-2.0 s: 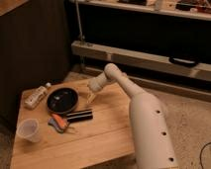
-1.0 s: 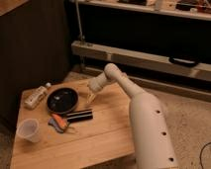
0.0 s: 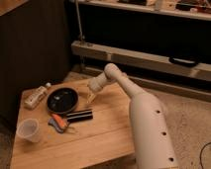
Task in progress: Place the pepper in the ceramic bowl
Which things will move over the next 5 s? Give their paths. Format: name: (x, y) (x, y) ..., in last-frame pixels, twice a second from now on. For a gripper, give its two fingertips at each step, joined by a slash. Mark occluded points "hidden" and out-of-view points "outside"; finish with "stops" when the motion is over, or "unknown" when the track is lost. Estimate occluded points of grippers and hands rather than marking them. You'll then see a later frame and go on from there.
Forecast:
robot's right gripper: (84, 103)/(77, 86) (80, 103)/(70, 87) (68, 104)/(53, 93) (65, 105)/(48, 96) (64, 104)/(46, 96) (73, 99)/(51, 92) (77, 100)/(55, 93) (79, 98)/(56, 93) (82, 91)/(64, 90) (78, 88)/(66, 90) (72, 100)/(54, 104)

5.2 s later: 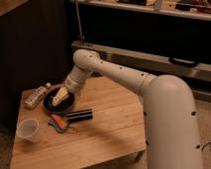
robot's right gripper: (74, 100)/(55, 106) (74, 109)/(54, 116) (72, 115)/(52, 123) (72, 120)/(52, 129) (73, 119)/(52, 130) (71, 120)/(51, 131) (68, 122)/(51, 132) (67, 124)/(52, 134) (69, 124)/(54, 133) (69, 124)/(56, 131) (68, 125)/(59, 130)

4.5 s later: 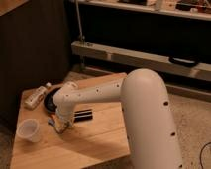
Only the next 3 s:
orange-red pepper: (59, 121) (60, 121) (63, 116) (66, 99) (67, 96) (69, 97) (64, 100)
robot's right gripper: (69, 124)/(56, 131) (68, 125)/(59, 130) (69, 117)/(60, 122) (72, 99)/(63, 103) (74, 95)/(64, 98) (79, 100)/(63, 103) (77, 101)/(60, 103)

